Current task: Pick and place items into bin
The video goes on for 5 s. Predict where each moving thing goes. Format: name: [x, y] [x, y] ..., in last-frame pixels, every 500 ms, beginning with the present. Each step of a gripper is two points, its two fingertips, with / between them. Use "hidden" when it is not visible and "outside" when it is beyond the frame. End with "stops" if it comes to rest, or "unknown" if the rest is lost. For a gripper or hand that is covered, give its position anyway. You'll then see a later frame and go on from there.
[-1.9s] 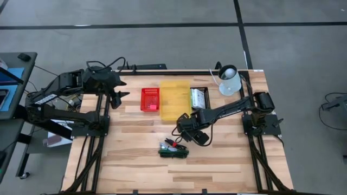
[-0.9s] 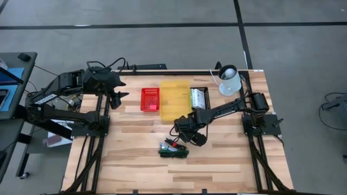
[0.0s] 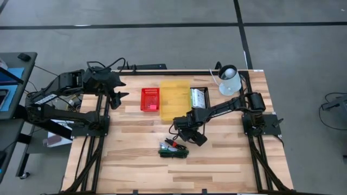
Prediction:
small black charger: hidden hidden hidden hidden [156, 92] [148, 86] [147, 87] [149, 92] [150, 95] stops
pink charger: [152, 107] [152, 107] [152, 107] [152, 107] [152, 107] [152, 107] [152, 107] [154, 103] [154, 99] stops
robot's right gripper: [191, 139]/[186, 134] [191, 135]/[187, 131] [185, 132]/[182, 128] [170, 116]/[168, 112] [156, 94]/[155, 89] [148, 90]/[147, 84] [147, 91]/[146, 85] [146, 90]/[145, 82] [149, 92]/[148, 85] [169, 118]/[168, 113] [168, 134]/[168, 129]

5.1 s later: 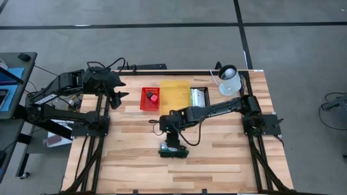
black cable with red strap: [176, 145] [176, 145] hidden hidden [176, 145] [176, 140] hidden hidden [170, 96] stops
robot's right gripper: [167, 135]/[167, 129] [172, 136]/[174, 131] [173, 143]/[175, 137] [172, 144]/[173, 138] [174, 145]/[175, 140] [171, 139]/[172, 138] [163, 112]/[164, 111] [168, 93]/[171, 91] [174, 110]/[177, 108] [175, 141]/[177, 137] [166, 145]/[168, 142]

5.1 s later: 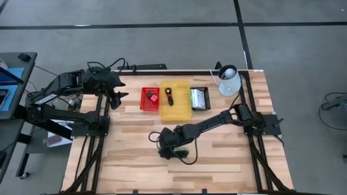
robot's right gripper: [166, 146]/[168, 143] [166, 151]/[168, 148] [167, 148]/[167, 147] [166, 137]/[166, 136] [176, 107]/[177, 106] [177, 100]/[180, 98] [175, 115]/[177, 113] [170, 145]/[172, 142] [173, 164]/[174, 160] stops

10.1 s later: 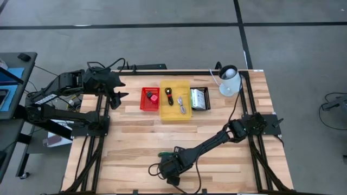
robot's right gripper: [173, 171]/[174, 166] [173, 170]/[173, 168] [169, 172]/[170, 170] [168, 140]/[169, 138] [173, 113]/[174, 112] [174, 107]/[176, 105] [173, 108]/[176, 104] [176, 127]/[178, 123] [165, 157]/[166, 152] [170, 158]/[171, 152] [173, 156]/[174, 151]

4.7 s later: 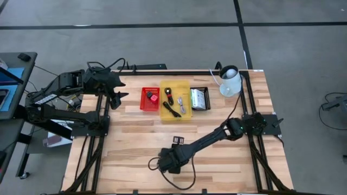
green cable bundle: [173, 154] [173, 154] [172, 155] [173, 150] [176, 143] [174, 116] [174, 103] hidden [176, 106] stops
robot's right gripper: [173, 156]/[174, 150] [172, 156]/[173, 153] [169, 158]/[170, 157] [169, 150]/[169, 149] [175, 140]/[175, 140] [175, 115]/[175, 115] [177, 97]/[178, 97] [172, 98]/[175, 96] [176, 118]/[177, 115] [165, 144]/[166, 140] [178, 151]/[176, 146]

